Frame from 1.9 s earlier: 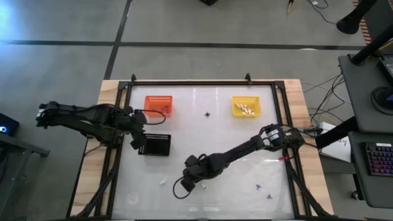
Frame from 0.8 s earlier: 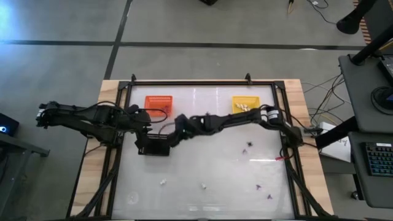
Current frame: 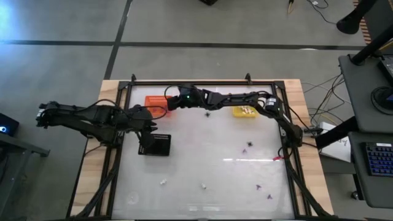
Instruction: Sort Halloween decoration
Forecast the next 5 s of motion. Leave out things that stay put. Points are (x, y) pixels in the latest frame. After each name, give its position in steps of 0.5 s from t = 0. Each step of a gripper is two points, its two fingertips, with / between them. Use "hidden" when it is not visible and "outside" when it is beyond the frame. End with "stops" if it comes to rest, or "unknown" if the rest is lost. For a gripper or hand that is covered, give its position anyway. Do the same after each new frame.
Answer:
robot's left gripper: (156, 125)/(157, 128) (157, 118)/(158, 121) (157, 118)/(158, 121) (157, 117)/(158, 120) (157, 117)/(159, 119) (157, 117)/(159, 119) (157, 117)/(159, 119) (158, 120)/(160, 122) (165, 132)/(164, 136) (169, 140)/(169, 143) (177, 156)/(175, 161)
robot's right gripper: (169, 100)/(169, 100) (167, 101)/(167, 101) (166, 103)/(166, 103) (165, 95)/(165, 95) (164, 97)/(165, 97) (163, 95)/(164, 95) (173, 102)/(173, 101) (200, 105)/(201, 104) (223, 110)/(224, 109) (236, 128)/(237, 127) (238, 134)/(240, 133)

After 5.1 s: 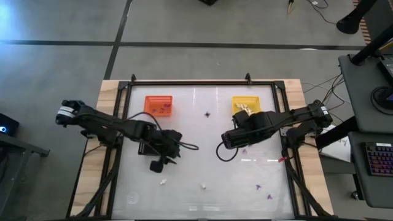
white ghost decoration: (204, 187) (204, 187) (204, 187) (204, 187) (204, 187) (204, 187) (202, 181) (202, 166) (205, 147) (211, 124) (222, 102)
robot's left gripper: (179, 158)/(176, 163) (195, 161)/(192, 166) (200, 171)/(197, 175) (205, 180)/(201, 184) (205, 182)/(201, 187) (204, 184)/(203, 185) (200, 179)/(200, 179) (202, 171)/(202, 171) (204, 145)/(204, 145) (210, 120)/(210, 120) (219, 100)/(219, 100)
robot's right gripper: (238, 134)/(240, 133) (241, 120)/(243, 120) (241, 120)/(243, 119) (241, 118)/(243, 117) (241, 118)/(243, 117) (241, 118)/(243, 117) (241, 118)/(243, 117) (241, 118)/(242, 117) (241, 116)/(243, 116) (243, 110)/(245, 109) (245, 101)/(247, 101)

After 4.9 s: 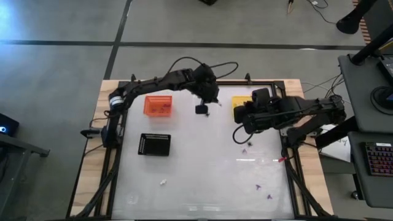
white ghost decoration: (219, 104) (231, 94) (232, 97) (235, 99) (239, 99) (238, 104) stops
robot's left gripper: (217, 102)/(217, 102) (228, 93)/(228, 93) (229, 95)/(229, 95) (233, 97)/(233, 97) (236, 98)/(236, 98) (234, 99)/(235, 101) (217, 104)/(216, 107) (202, 93)/(201, 96) (185, 80)/(184, 84) (175, 79)/(175, 84) (172, 81)/(171, 85)
robot's right gripper: (245, 103)/(247, 102) (250, 94)/(253, 93) (252, 97)/(254, 96) (252, 102)/(254, 102) (250, 104)/(252, 104) (250, 104)/(252, 104) (249, 112)/(251, 111) (254, 130)/(256, 130) (260, 147)/(262, 146) (258, 157)/(260, 156) (259, 174)/(262, 170)

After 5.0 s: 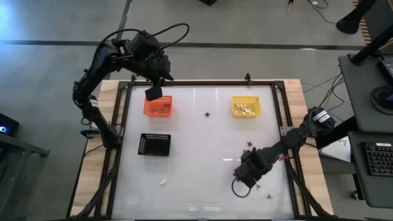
purple bat decoration: (259, 187) hidden hidden hidden hidden hidden hidden hidden hidden (189, 112) (180, 108)
robot's left gripper: (172, 81)/(171, 85) (170, 84)/(169, 88) (170, 84)/(169, 88) (170, 84)/(169, 88) (170, 84)/(169, 88) (169, 84)/(169, 88) (169, 84)/(169, 88) (167, 80)/(167, 84) (158, 67)/(159, 71) (151, 63)/(153, 67) (150, 64)/(152, 68)
robot's right gripper: (259, 174)/(262, 170) (262, 191)/(265, 186) (260, 188)/(263, 184) (260, 186)/(263, 183) (261, 185)/(261, 185) (260, 184)/(260, 184) (250, 175)/(250, 175) (224, 154)/(224, 154) (207, 131)/(207, 131) (194, 115)/(194, 115) (183, 107)/(183, 107)

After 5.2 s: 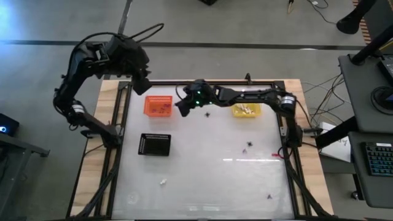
purple bat decoration: (174, 106) (163, 106) (163, 107) stops
robot's left gripper: (147, 68)/(149, 72) (143, 82)/(145, 85) (145, 84)/(147, 87) (145, 85)/(147, 89) (145, 87)/(147, 90) (145, 89)/(146, 92) (141, 92)/(143, 95) (144, 94)/(145, 98) (145, 95)/(147, 99) stops
robot's right gripper: (176, 104)/(176, 104) (166, 103)/(166, 103) (165, 103)/(165, 103) (164, 102)/(166, 100) (182, 106)/(184, 104) (204, 115)/(207, 112) (206, 122)/(209, 118) (221, 127)/(224, 122) (242, 129)/(246, 125) (251, 137)/(255, 134) (247, 140)/(252, 137)

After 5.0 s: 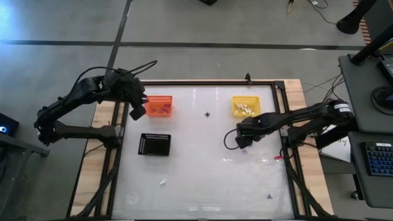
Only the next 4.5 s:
black spider decoration: (250, 144) hidden hidden hidden hidden hidden hidden (206, 134) (188, 136) (173, 138)
robot's right gripper: (247, 140)/(252, 137) (247, 145)/(252, 142) (250, 148)/(254, 145) (251, 147)/(251, 147) (250, 144)/(250, 144) (244, 139)/(244, 139) (222, 135)/(222, 135) (205, 134)/(205, 134) (186, 136)/(186, 136) (174, 137)/(174, 137)

